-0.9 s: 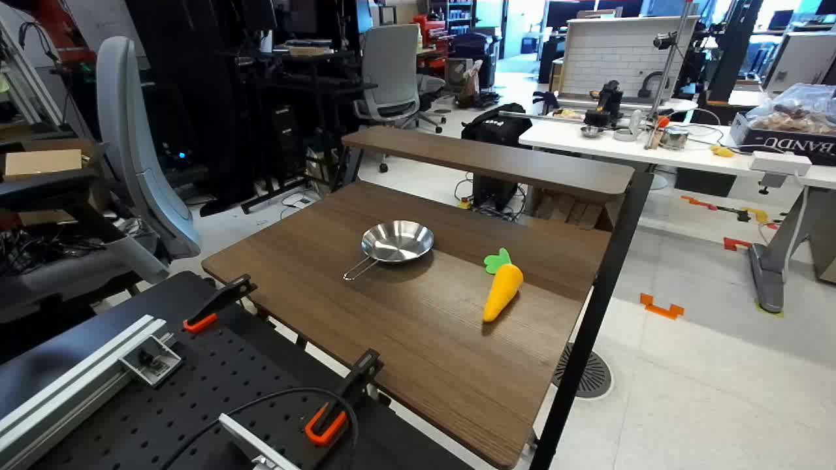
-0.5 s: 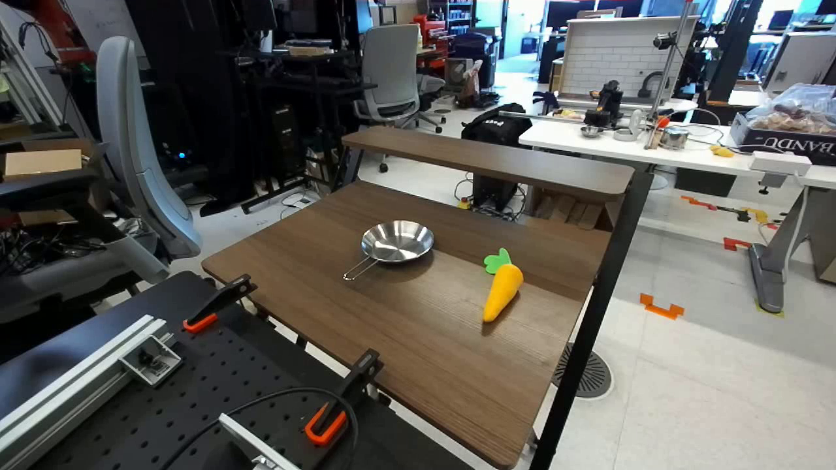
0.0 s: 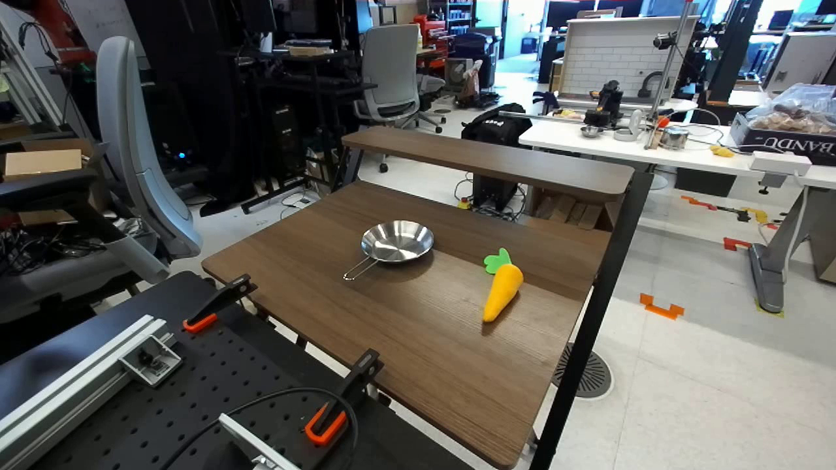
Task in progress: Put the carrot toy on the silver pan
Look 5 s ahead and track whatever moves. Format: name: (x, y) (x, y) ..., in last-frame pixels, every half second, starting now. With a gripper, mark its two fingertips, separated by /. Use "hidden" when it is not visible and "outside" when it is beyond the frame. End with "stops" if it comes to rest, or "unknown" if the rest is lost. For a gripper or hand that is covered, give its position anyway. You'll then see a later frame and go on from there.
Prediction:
gripper: (264, 28)/(211, 30) (269, 66)/(217, 61) (325, 126)/(274, 114) (395, 199)/(341, 182) (460, 237)/(404, 217) (501, 247)/(444, 230) (509, 266)/(455, 250) (520, 279)/(467, 262) (527, 292)/(474, 274) (518, 301)/(483, 289) (506, 295)/(498, 292)

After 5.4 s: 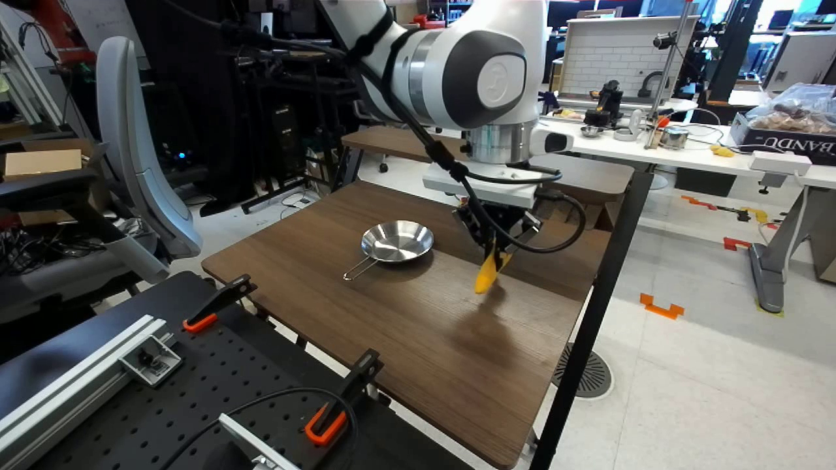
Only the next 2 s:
orange carrot toy: (491, 259) (451, 219) (417, 210) (410, 224) (408, 238)
gripper: (496, 271)/(490, 269) (456, 228)/(450, 227) (422, 218)/(416, 217) (413, 218)/(395, 215) (425, 216)/(382, 209)

